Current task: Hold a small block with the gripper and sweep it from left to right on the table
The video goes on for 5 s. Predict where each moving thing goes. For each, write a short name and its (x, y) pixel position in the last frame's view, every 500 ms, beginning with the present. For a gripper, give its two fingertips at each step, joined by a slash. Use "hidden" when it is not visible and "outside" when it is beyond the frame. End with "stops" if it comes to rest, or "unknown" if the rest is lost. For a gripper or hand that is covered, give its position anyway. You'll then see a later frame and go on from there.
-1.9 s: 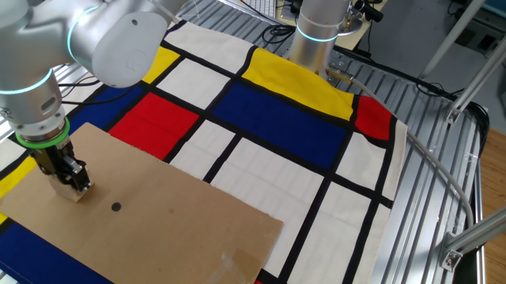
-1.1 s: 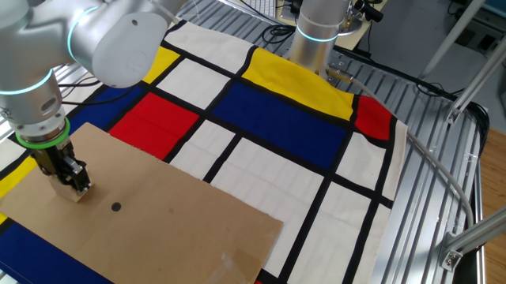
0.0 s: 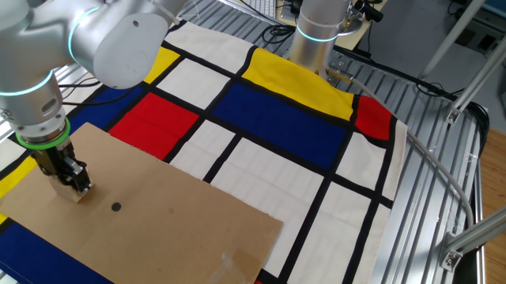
small wooden block: (71, 185) (73, 188) (75, 190) (76, 190) (76, 190) (76, 190) (77, 190) (77, 190) (78, 191) stops

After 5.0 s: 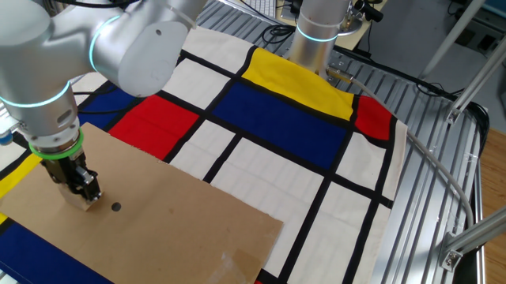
small wooden block: (80, 193) (80, 193) (80, 192) (80, 192) (79, 192) (79, 192) (85, 196) (88, 197) stops
gripper: (90, 200)/(71, 189) (90, 200)/(71, 189) (91, 200)/(71, 189) (92, 202)/(73, 190) (96, 204)/(76, 192) (99, 205)/(80, 194) stops

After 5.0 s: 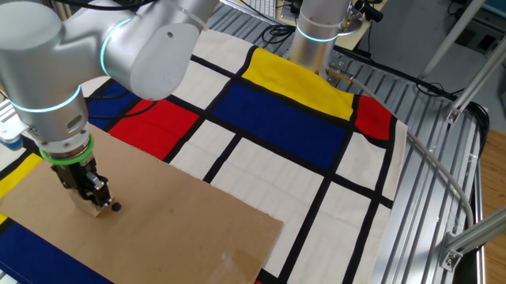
small wooden block: (90, 199) (90, 199) (92, 198) (92, 198) (94, 199) (103, 203) (106, 204) (108, 203) (108, 202) (109, 202) (113, 203)
gripper: (102, 205)/(83, 194) (103, 206)/(84, 194) (107, 209)/(87, 197) (109, 211)/(90, 198) (113, 212)/(94, 200) (117, 211)/(98, 198) (117, 211)/(98, 198) (118, 211)/(99, 198) (119, 211)/(100, 198) (123, 214)/(104, 200) (130, 214)/(112, 201)

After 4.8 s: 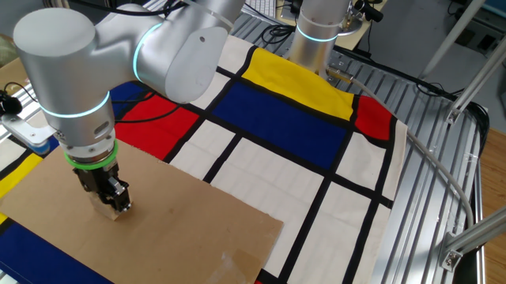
small wooden block: (110, 203) (117, 204) (123, 206) (126, 208) (128, 207) (129, 207) (129, 207) (129, 207) (129, 207) (135, 209) (139, 209)
gripper: (120, 211)/(101, 198) (127, 214)/(109, 200) (131, 216)/(113, 202) (135, 216)/(116, 202) (137, 214)/(119, 201) (136, 215)/(118, 202) (136, 215)/(118, 202) (137, 215)/(119, 201) (137, 216)/(119, 202) (142, 217)/(124, 203) (147, 218)/(130, 203)

